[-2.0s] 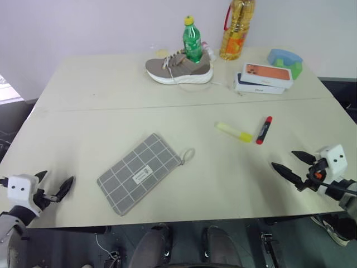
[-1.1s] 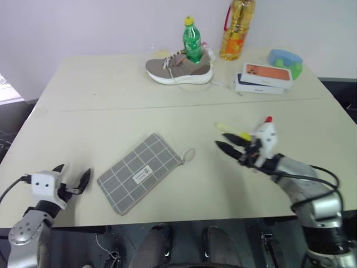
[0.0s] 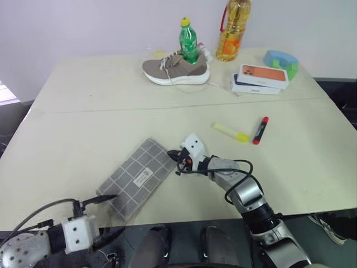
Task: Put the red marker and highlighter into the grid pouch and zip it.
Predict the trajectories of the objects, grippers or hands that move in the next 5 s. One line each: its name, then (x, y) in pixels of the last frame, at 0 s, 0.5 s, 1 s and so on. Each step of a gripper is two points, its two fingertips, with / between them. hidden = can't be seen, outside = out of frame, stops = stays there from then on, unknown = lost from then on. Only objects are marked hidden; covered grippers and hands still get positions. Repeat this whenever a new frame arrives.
grey grid pouch: (138, 179) (138, 179) (139, 173) (154, 159) (170, 146) (182, 139) (199, 127) (200, 117) (184, 120) (182, 122) (180, 121)
yellow highlighter: (233, 132) (233, 132) (233, 132) (233, 132) (233, 132) (233, 132) (233, 132) (233, 132) (233, 132) (231, 132) (233, 125)
left gripper: (118, 195)/(126, 228) (120, 184)/(120, 218) (134, 188)/(132, 193) (147, 173)/(145, 178) (160, 157)/(159, 162) (171, 151)/(168, 156) (187, 137)/(187, 142) (189, 128)/(189, 132) (168, 131)/(170, 136) (167, 131)/(170, 134) (164, 129)/(167, 131)
right gripper: (167, 153)/(168, 151) (167, 152)/(168, 150) (167, 151)/(168, 150) (182, 143)/(183, 141) (197, 136)/(198, 133) (206, 136)/(207, 134) (194, 143)/(195, 142) (181, 161)/(187, 143) (224, 141)/(238, 131) (228, 137)/(237, 130) (232, 132)/(239, 123)

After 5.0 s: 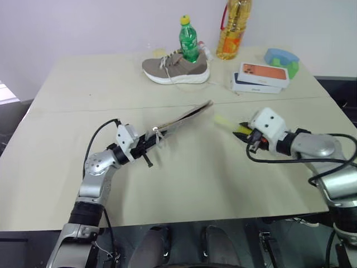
grey grid pouch: (180, 121) (183, 122) (187, 125) (192, 145) (195, 142) (193, 127) (193, 123) (193, 122) (190, 125) (185, 128) (185, 132)
yellow highlighter: (233, 125) (231, 118) (230, 124) (210, 148) (203, 144) (200, 131) (199, 125) (198, 122) hidden hidden hidden
red and black marker: hidden hidden hidden (263, 130) (263, 130) (263, 130) (263, 130) (244, 117) (228, 123) (217, 129) (214, 133)
left gripper: (164, 129)/(167, 131) (168, 131)/(172, 133) (171, 136)/(175, 138) (174, 147)/(173, 155) (171, 145)/(175, 151) (172, 133)/(176, 137) (171, 133)/(175, 137) (171, 132)/(175, 136) (172, 135)/(176, 140) (174, 141)/(178, 147) (173, 144)/(178, 150)
right gripper: (232, 132)/(239, 123) (231, 127)/(239, 117) (230, 132)/(237, 123) (216, 155)/(212, 142) (204, 154)/(209, 129) (249, 134)/(258, 118) (260, 133)/(266, 128) (248, 124)/(252, 118) (235, 129)/(237, 122) (225, 132)/(226, 125) (220, 135)/(221, 129)

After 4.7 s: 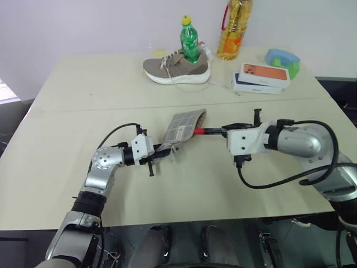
grey grid pouch: (182, 130) (188, 133) (194, 137) (196, 139) (197, 140) (198, 142) (202, 136) (208, 126) (214, 115) (208, 118) (197, 127)
red and black marker: (213, 131) (214, 134) (215, 138) (212, 140) (212, 142) (211, 145) hidden hidden hidden hidden hidden
left gripper: (173, 143)/(178, 149) (173, 144)/(177, 151) (173, 146)/(177, 153) (174, 146)/(177, 154) (176, 148)/(179, 155) (178, 149)/(180, 157) (181, 143)/(184, 150) (186, 133)/(188, 139) (191, 122)/(193, 127) (186, 125)/(188, 130) (178, 135)/(179, 140)
right gripper: (221, 133)/(221, 127) (220, 136)/(221, 130) (219, 139)/(220, 133) (215, 140)/(215, 134) (217, 143)/(216, 136) (218, 145)/(217, 138) (209, 143)/(210, 136) (198, 137)/(204, 129) (187, 131)/(197, 122) (209, 126)/(212, 123) (239, 123)/(241, 120)

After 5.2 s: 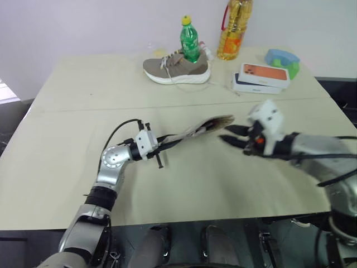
grey grid pouch: (200, 128) (199, 130) (198, 132) (199, 133) (200, 134) (198, 138) stops
left gripper: (180, 135)/(183, 139) (182, 133)/(186, 137) (185, 132)/(189, 136) (184, 132)/(189, 136) (181, 134)/(187, 139) (182, 140)/(182, 145) (183, 142)/(179, 149) stops
right gripper: (218, 136)/(224, 128) (211, 134)/(215, 127) (204, 131)/(206, 126) (201, 132)/(203, 129) (201, 135)/(203, 132) (203, 139)/(211, 128) (214, 146)/(221, 131) (204, 146)/(208, 136) (201, 148)/(203, 137) (199, 151)/(202, 140) (205, 144)/(206, 140)

